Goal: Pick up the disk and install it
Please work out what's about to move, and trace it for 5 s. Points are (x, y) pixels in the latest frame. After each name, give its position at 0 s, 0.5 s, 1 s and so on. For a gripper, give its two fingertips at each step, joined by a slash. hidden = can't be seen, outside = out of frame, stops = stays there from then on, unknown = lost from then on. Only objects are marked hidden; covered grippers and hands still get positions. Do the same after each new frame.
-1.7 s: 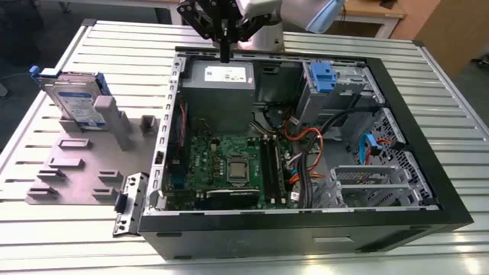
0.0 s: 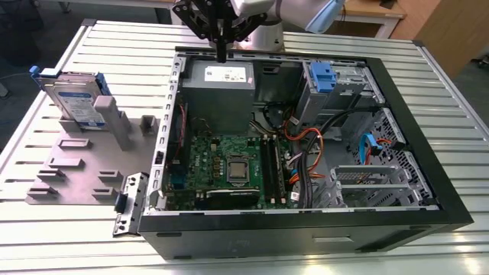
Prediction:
gripper: (225, 63)/(225, 63) (221, 63)/(221, 63) (216, 63)/(216, 63) (211, 64)/(211, 64) (205, 64)/(204, 64) (197, 64)/(197, 64) (188, 64)/(188, 64) (179, 64)/(179, 64) (171, 64)/(170, 64) (163, 64)/(162, 64) (154, 64)/(154, 64)

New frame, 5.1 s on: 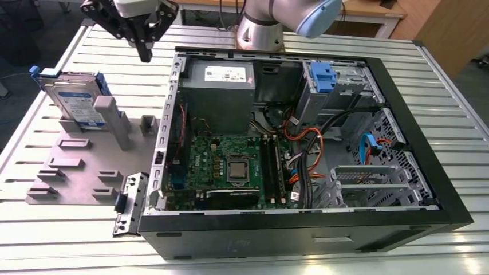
gripper: (152, 64)/(152, 64) (143, 64)/(143, 64) (134, 64)/(133, 64) (124, 63)/(124, 63) (114, 63)/(113, 63) (102, 63)/(102, 63) (91, 64)/(91, 64) (84, 66)/(83, 66) (80, 68)/(79, 68) (75, 71)/(75, 70) (71, 73)/(71, 73)

